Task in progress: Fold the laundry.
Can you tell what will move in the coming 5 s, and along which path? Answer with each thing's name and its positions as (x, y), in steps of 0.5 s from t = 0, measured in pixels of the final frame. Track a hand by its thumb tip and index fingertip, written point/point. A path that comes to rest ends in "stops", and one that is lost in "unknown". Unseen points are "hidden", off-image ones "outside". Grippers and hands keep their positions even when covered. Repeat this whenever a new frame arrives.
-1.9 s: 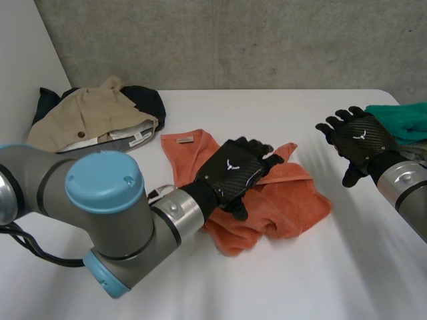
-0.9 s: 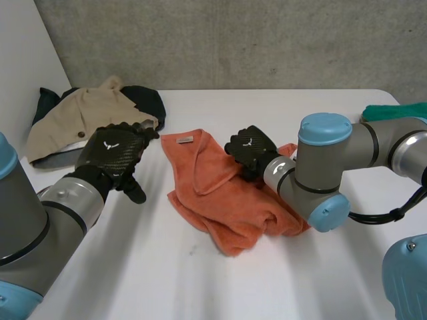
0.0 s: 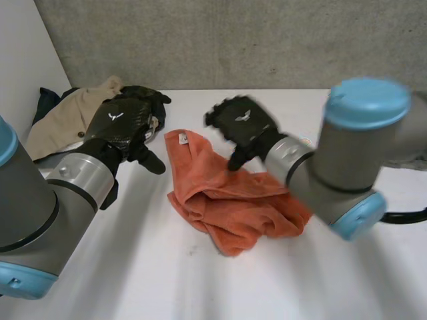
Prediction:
orange towel: (238, 197) (238, 197) (238, 197) (222, 191) (228, 162) (233, 70) (238, 104) (229, 146) (234, 168) (242, 186) (247, 57)
left robot hand: (162, 171)/(170, 101) (212, 203)/(230, 147) (201, 197)/(215, 168) (173, 157)/(183, 137) (127, 146)/(137, 125) (106, 40)/(114, 30) (128, 120)/(138, 104) (128, 185)/(136, 164) (118, 197)/(128, 176) (107, 201)/(120, 182) (91, 49)/(101, 37)
right robot hand: (232, 168)/(207, 123) (328, 203)/(306, 165) (332, 181)/(302, 137) (293, 159)/(278, 143) (362, 124)/(345, 106) (383, 30)/(371, 23) (358, 105)/(345, 88) (356, 165)/(344, 144) (374, 178)/(359, 160) (395, 185)/(377, 168) outside

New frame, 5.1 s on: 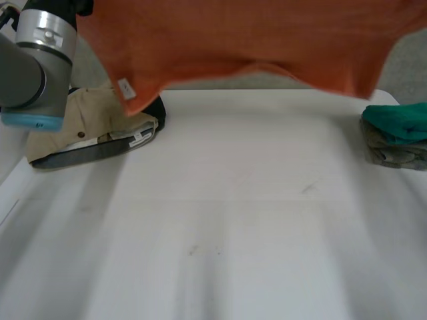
orange towel: (248, 23) (239, 161) (242, 169) (246, 178) (248, 181) (289, 188) (290, 190) (263, 193) (237, 196) (226, 196) (221, 196)
left robot hand: (87, 11)/(97, 0) (119, 201)/(133, 177) (129, 178)/(145, 150) (139, 155)/(156, 122) (137, 168)/(155, 122) (137, 168)/(156, 116) (139, 166)/(157, 103) (146, 163)/(163, 97) (153, 161)/(169, 91) (198, 186)/(212, 124) (202, 203)/(218, 144)
right robot hand: outside (394, 175)/(377, 157) (380, 163)/(363, 137) (366, 151)/(350, 117) (382, 187)/(361, 147) outside (392, 144)/(378, 126) (342, 158)/(325, 136) (292, 171)/(272, 147) (267, 187)/(249, 139) (269, 196)/(246, 144)

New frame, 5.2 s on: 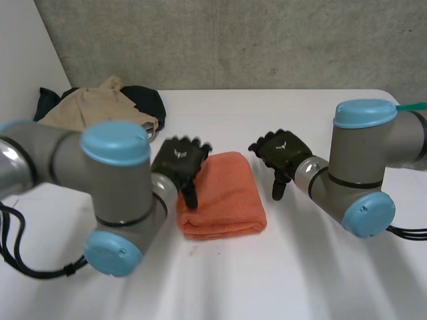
orange towel: (221, 196) (220, 196) (216, 189) (272, 133) (279, 145) (286, 156) (291, 162) (276, 118) (287, 156) (292, 171) (295, 166)
left robot hand: (193, 207)/(211, 149) (223, 168)/(268, 99) (223, 173)/(266, 104) (215, 143)/(255, 67) (214, 153)/(253, 80) (213, 163)/(251, 92) (211, 169)/(249, 99) (204, 165)/(237, 94) (201, 171)/(235, 102) (201, 173)/(236, 105) (202, 173)/(237, 105)
right robot hand: (276, 198)/(250, 149) (245, 237)/(213, 184) (240, 216)/(220, 184) (272, 127)/(261, 100) (288, 146)/(274, 117) (305, 164)/(287, 135) (309, 179)/(286, 155) (292, 116)/(273, 89) (306, 169)/(288, 144) (317, 196)/(295, 166) (324, 189)/(302, 158)

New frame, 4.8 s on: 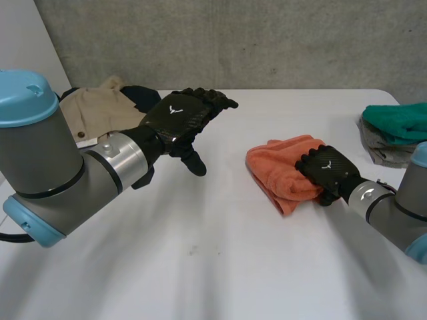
orange towel: (292, 172) (298, 158) (408, 63) (410, 113) stops
khaki shorts: (90, 125) (90, 125) (90, 125) (90, 125) (90, 125) (90, 125) (126, 127) (205, 143) (231, 191) (236, 178) (265, 160)
left robot hand: (202, 173)/(238, 105) (201, 173)/(236, 105) (206, 168)/(242, 98) (215, 163)/(254, 87) (165, 126)/(193, 51) (86, 110)/(95, 58) (128, 132)/(138, 103) (204, 114)/(215, 81) (205, 141)/(228, 78) (152, 160)/(176, 111) (153, 161)/(178, 110)
right robot hand: (322, 203)/(298, 167) (326, 167)/(308, 145) outside outside outside (331, 151)/(300, 94) (340, 189)/(306, 137) (353, 187)/(325, 132) (350, 196)/(335, 144) (326, 185)/(324, 156) (346, 156)/(334, 108)

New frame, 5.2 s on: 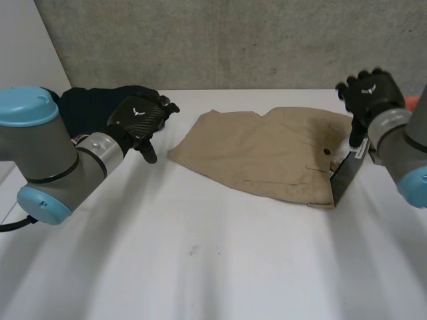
khaki shorts: (277, 153) (266, 147) (252, 147) (230, 171) (211, 176) (193, 176) (215, 157) (235, 86) (230, 124) (229, 166) (230, 200)
left robot hand: (153, 161)/(179, 110) (159, 169)/(180, 117) (161, 166)/(176, 118) (143, 119)/(153, 92) (141, 119)/(150, 95) (143, 130)/(153, 105) (143, 142)/(154, 116) (139, 39)/(148, 24) (162, 121)/(175, 100) (166, 160)/(180, 138) (163, 175)/(178, 154)
right robot hand: (354, 145)/(338, 89) (328, 140)/(313, 103) (314, 128)/(300, 105) (349, 87)/(337, 65) (320, 107)/(311, 85) (275, 143)/(268, 119) (319, 120)/(307, 96) (337, 21)/(325, 17) (310, 105)/(299, 85) (313, 152)/(300, 130) (325, 179)/(309, 159)

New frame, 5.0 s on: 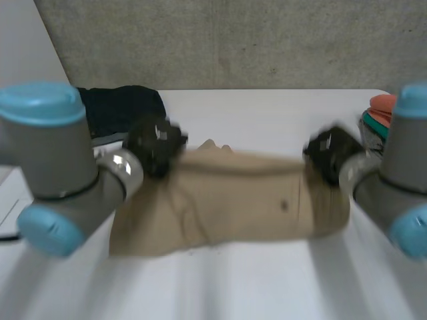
khaki shorts: (230, 200) (250, 84) (248, 165) (250, 212) (266, 58) (244, 112) (238, 140) (240, 147) (222, 32) (232, 168) (248, 245)
left robot hand: (163, 175)/(178, 154) (155, 61)/(169, 50) (168, 205)/(187, 181) (164, 246)/(183, 223) outside (174, 138)/(188, 115) (160, 116)/(172, 94) (142, 89)/(153, 67) (118, 44)/(129, 35) (148, 221)/(160, 205) (138, 319)/(153, 319)
right robot hand: (325, 179)/(309, 159) outside (330, 178)/(315, 157) (343, 233)/(324, 214) outside (316, 119)/(308, 97) (317, 104)/(308, 81) (320, 85)/(310, 61) (326, 53)/(322, 33) (320, 203)/(307, 183) (367, 284)/(345, 264)

